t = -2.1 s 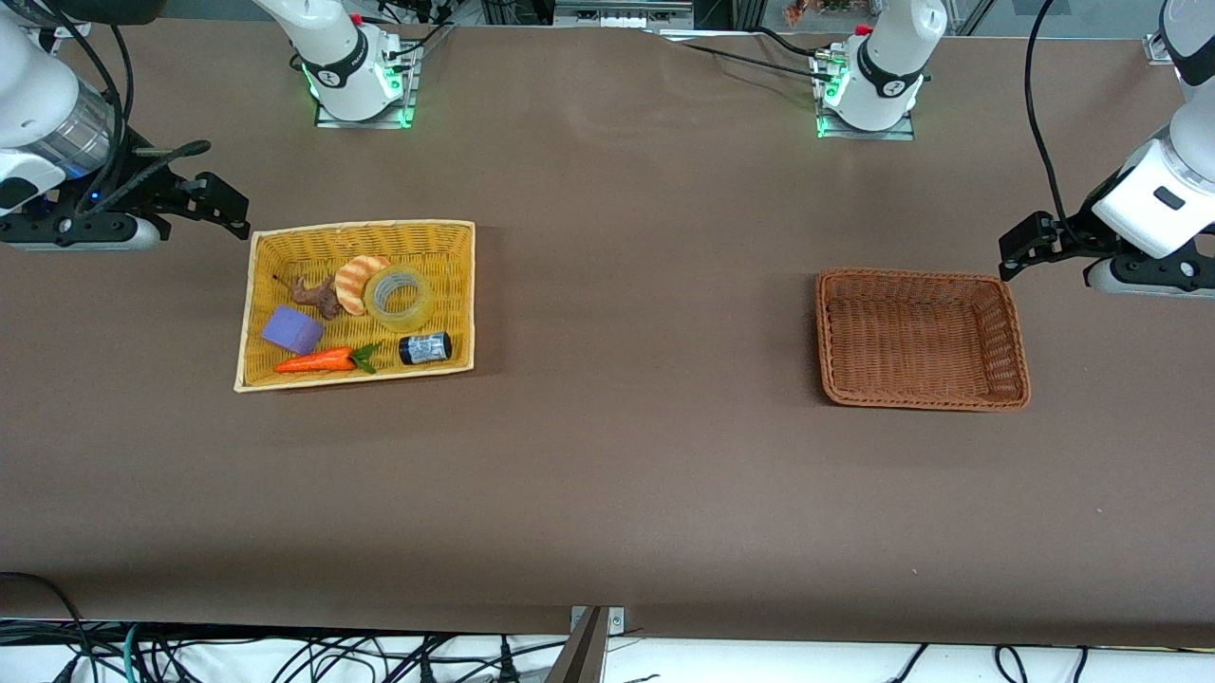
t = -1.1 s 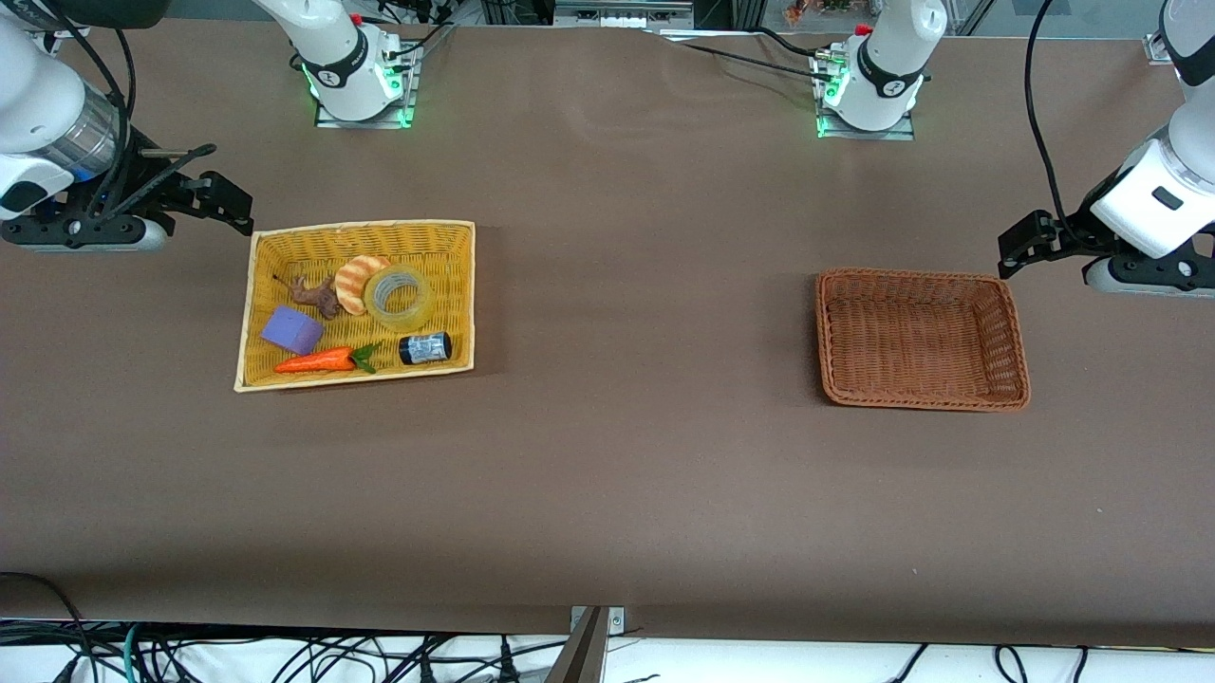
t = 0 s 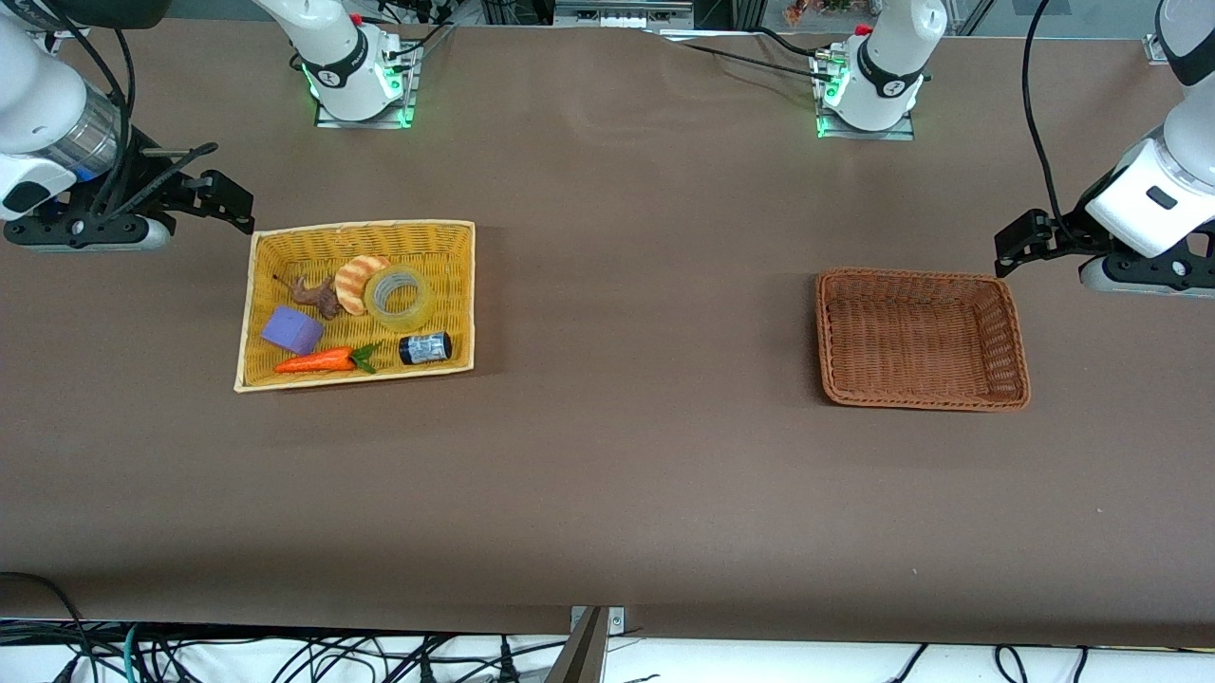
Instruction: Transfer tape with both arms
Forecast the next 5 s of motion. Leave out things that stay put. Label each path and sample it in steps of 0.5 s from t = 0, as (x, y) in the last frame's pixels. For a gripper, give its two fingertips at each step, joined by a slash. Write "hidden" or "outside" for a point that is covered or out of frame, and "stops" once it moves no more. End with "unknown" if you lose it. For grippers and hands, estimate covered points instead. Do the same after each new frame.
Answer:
robot's right gripper: (176, 228)/(247, 227) (176, 228)/(248, 227) (177, 228)/(248, 227) (181, 229)/(252, 227) (187, 229)/(257, 227) (223, 242)/(290, 239) (221, 243)/(288, 240) (213, 242)/(282, 239) (270, 269)/(329, 265) (341, 296)/(391, 290) (357, 306)/(399, 302)

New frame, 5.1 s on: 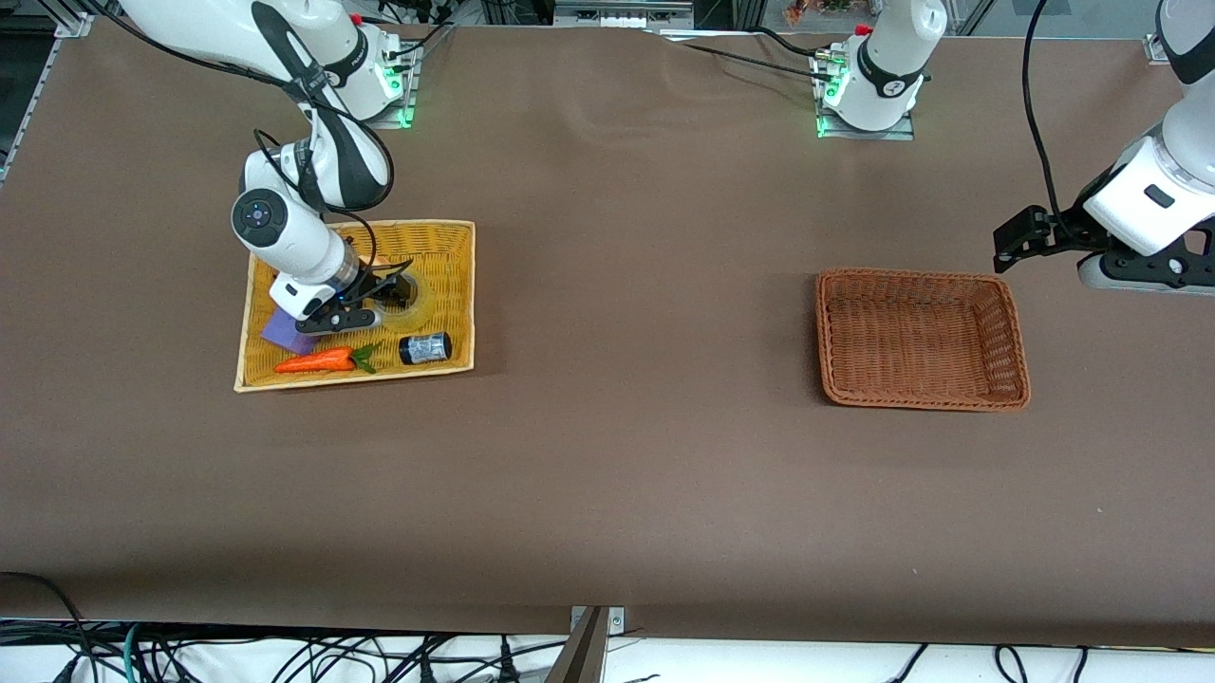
yellow tape roll: (399, 296) (463, 302) (528, 307) (592, 313) (643, 331) (656, 336) (654, 336) (653, 336) (653, 336) (673, 332) (771, 320)
robot's left gripper: (998, 266)/(1075, 271) (998, 266)/(1075, 271) (998, 265)/(1075, 271) (998, 263)/(1075, 269) (984, 238)/(1058, 244) (910, 222)/(981, 236) (814, 284)/(875, 299) (690, 307)/(743, 319) (664, 338)/(708, 350) (680, 348)/(691, 351) (797, 328)/(810, 331)
robot's right gripper: (360, 306)/(400, 301) (372, 305)/(383, 304) (367, 303)/(380, 301) (548, 305)/(560, 307) (624, 323)/(634, 327) (588, 326)/(631, 342) (373, 316)/(438, 328) (176, 259)/(250, 258) (189, 245)/(262, 235) (182, 245)/(256, 236) (143, 250)/(216, 246)

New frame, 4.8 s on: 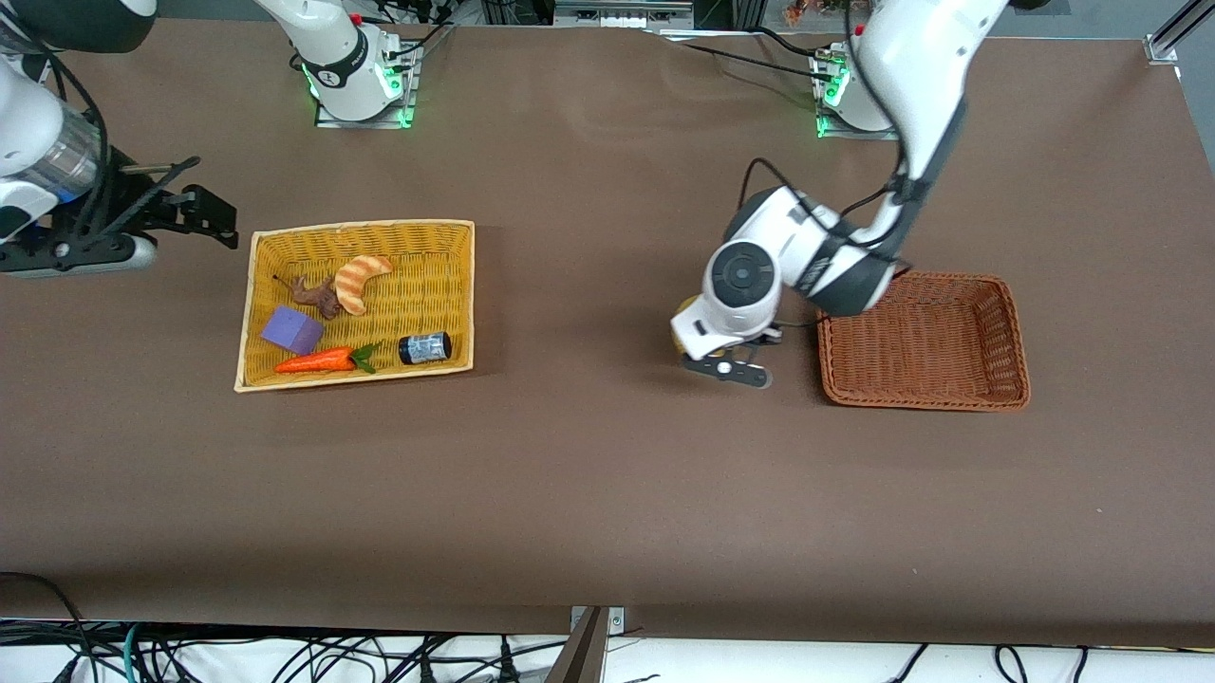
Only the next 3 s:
yellow tape roll: (702, 326) (834, 328) (889, 341) stops
robot's left gripper: (730, 334)/(742, 337) (910, 340)/(923, 345) (906, 347)/(922, 356) (902, 326)/(960, 352) (1005, 273)/(1089, 297) (1009, 276)/(1087, 286) (1005, 253)/(1083, 262)
robot's right gripper: (157, 248)/(231, 242) (133, 252)/(205, 250) stops

